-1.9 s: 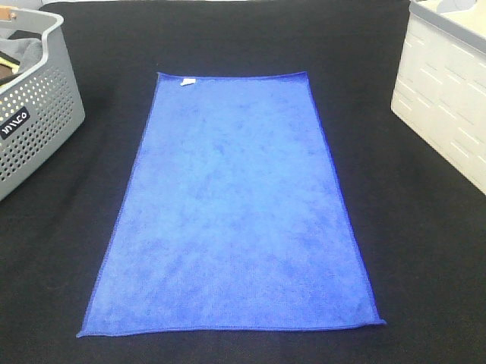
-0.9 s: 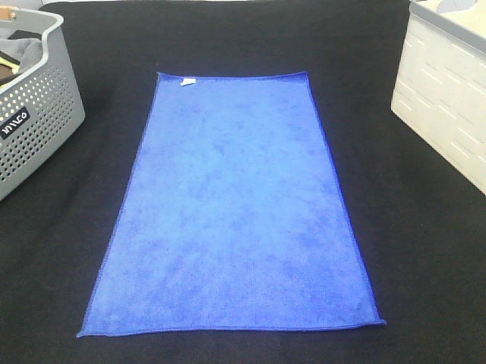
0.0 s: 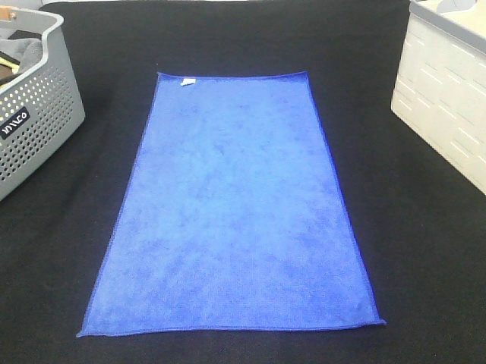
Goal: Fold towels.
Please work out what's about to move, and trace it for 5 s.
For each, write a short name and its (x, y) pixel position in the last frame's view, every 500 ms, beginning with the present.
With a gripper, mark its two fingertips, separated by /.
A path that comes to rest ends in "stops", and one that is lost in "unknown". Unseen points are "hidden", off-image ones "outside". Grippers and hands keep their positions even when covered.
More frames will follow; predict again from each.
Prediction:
blue towel: (232, 209) (232, 209) (232, 209) (232, 209) (232, 209) (232, 209) (232, 209) (232, 209) (232, 210) (232, 212) (230, 220)
left gripper: outside outside outside outside outside outside (82, 269)/(47, 288) (98, 274)/(73, 288) (120, 280)/(108, 288) (129, 290)/(125, 295) (112, 308)/(108, 315)
right gripper: outside outside outside outside outside (456, 249)/(484, 265) (407, 256)/(455, 273) (373, 264)/(412, 277) (346, 271)/(364, 280) (331, 280)/(335, 286) (340, 290)/(344, 297)

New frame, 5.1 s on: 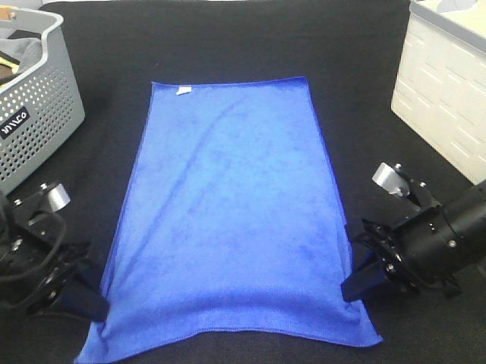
blue towel: (229, 221) (222, 249) (221, 243) (222, 212) (223, 181) (224, 152) (223, 154) (223, 155) stops
left gripper: (107, 313)/(103, 320) (66, 358)/(62, 361) (70, 315)/(66, 325) (98, 241)/(94, 249) (125, 167)/(121, 173) (151, 100)/(146, 104) (147, 122)/(130, 130) (144, 143)/(114, 155) (139, 166)/(99, 181) (140, 183)/(102, 196) (139, 189)/(114, 197)
right gripper: (342, 293)/(346, 300) (369, 345)/(373, 355) (361, 295)/(366, 304) (342, 228)/(346, 236) (323, 162)/(327, 167) (306, 101)/(310, 105) (313, 120)/(329, 127) (321, 140)/(348, 150) (327, 159)/(365, 171) (321, 166)/(356, 179) (317, 173)/(340, 183)

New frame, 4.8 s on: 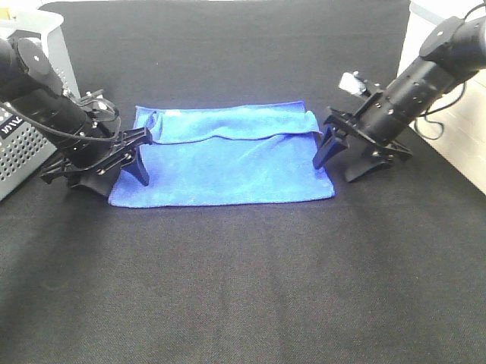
blue towel: (222, 157) (223, 161) (216, 193) (214, 200) (214, 188) (216, 172) (214, 172) (214, 173) (214, 173) (195, 172) (158, 157)
left gripper: (147, 184)/(111, 196) (129, 196)/(120, 199) (97, 237)/(93, 239) (87, 231)/(83, 235) (103, 198)/(99, 201) (124, 160)/(120, 163) (138, 160)/(100, 168) (136, 164)/(89, 173) (134, 170)/(116, 174) (110, 163)/(103, 165) (80, 116)/(75, 118)
right gripper: (315, 168)/(349, 180) (320, 181)/(328, 187) (335, 210)/(339, 213) (339, 214)/(343, 218) (330, 191)/(334, 194) (318, 162)/(322, 165) (305, 154)/(335, 167) (302, 148)/(341, 163) (302, 146)/(341, 162) (302, 146)/(341, 162) (302, 150)/(341, 167)

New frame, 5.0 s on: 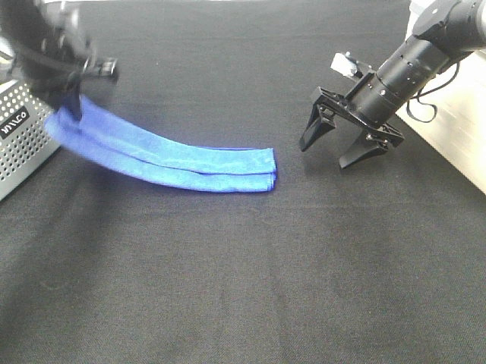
blue towel: (158, 157) (200, 165) (217, 171) stops
left gripper: (80, 116)/(75, 118) (197, 116)/(188, 119) (276, 121)/(241, 140) (227, 84)/(192, 104) (190, 61)/(153, 81) (162, 62)/(119, 75) (133, 63)/(85, 69) (111, 64)/(58, 64) outside outside outside
right gripper: (302, 150)/(341, 167) (306, 129)/(346, 147) (313, 121)/(355, 140) (251, 112)/(291, 136) (191, 115)/(228, 143) (221, 109)/(262, 132) (251, 103)/(296, 121) (275, 98)/(323, 111) outside outside outside

